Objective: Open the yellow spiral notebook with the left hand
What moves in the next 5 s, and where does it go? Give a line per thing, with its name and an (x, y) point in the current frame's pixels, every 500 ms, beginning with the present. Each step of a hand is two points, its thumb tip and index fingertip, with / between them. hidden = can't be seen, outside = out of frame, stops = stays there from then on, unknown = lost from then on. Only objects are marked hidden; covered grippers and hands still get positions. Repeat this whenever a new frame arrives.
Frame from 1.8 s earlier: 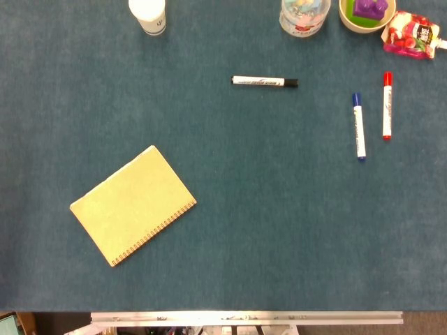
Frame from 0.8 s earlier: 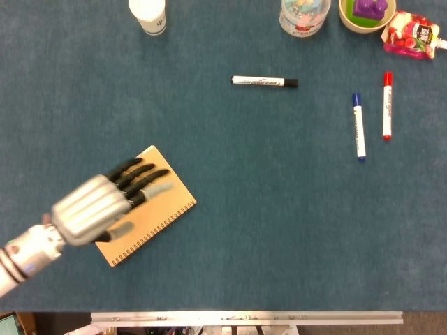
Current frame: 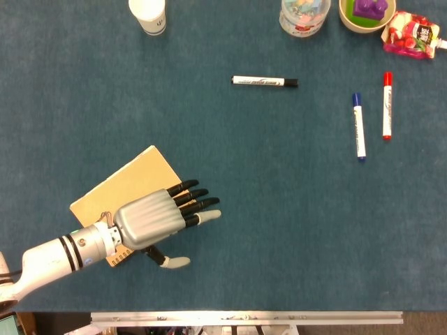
yellow spiral notebook: (133, 205) (133, 205) (131, 204) (123, 199) (112, 191) (112, 191) (112, 191) (112, 191) (115, 192) (127, 188) (135, 186)
left robot hand: (188, 261)/(219, 213) (186, 260)/(203, 222) (180, 247)/(194, 210) (166, 217)/(175, 178) (148, 177)/(149, 137) (91, 179)/(135, 138) (66, 192)/(106, 158) (61, 207)/(101, 172) (75, 220)/(116, 184) (99, 219)/(143, 181) (102, 214)/(145, 175)

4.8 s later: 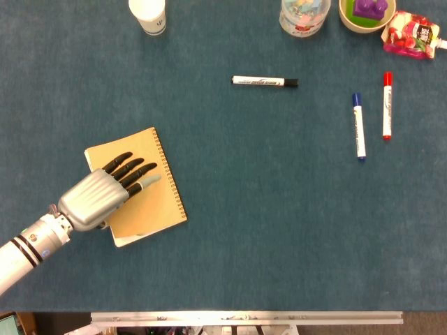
yellow spiral notebook: (135, 186) (135, 186) (135, 186) (135, 186) (135, 186) (135, 186) (146, 179) (153, 174) (152, 174) (129, 184) (109, 202)
left robot hand: (115, 216)/(160, 177) (86, 210)/(127, 172) (101, 210)/(139, 173) (111, 209)/(148, 173) (99, 211)/(138, 175) (105, 210)/(144, 174) (120, 204)/(155, 166) (132, 196)/(160, 167) (142, 187)/(157, 181) (130, 184)/(138, 184) (142, 194)/(149, 194)

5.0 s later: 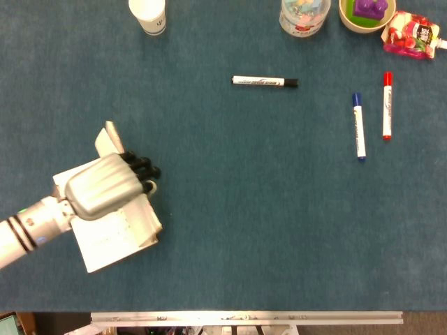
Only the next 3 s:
yellow spiral notebook: (109, 202) (136, 206) (145, 206) (148, 206) stops
left robot hand: (142, 194)/(149, 194) (190, 204)/(198, 206) (212, 201)/(219, 202) (222, 201)/(258, 184) (217, 196)/(253, 168) (175, 184)/(211, 152) (60, 163)/(77, 116)

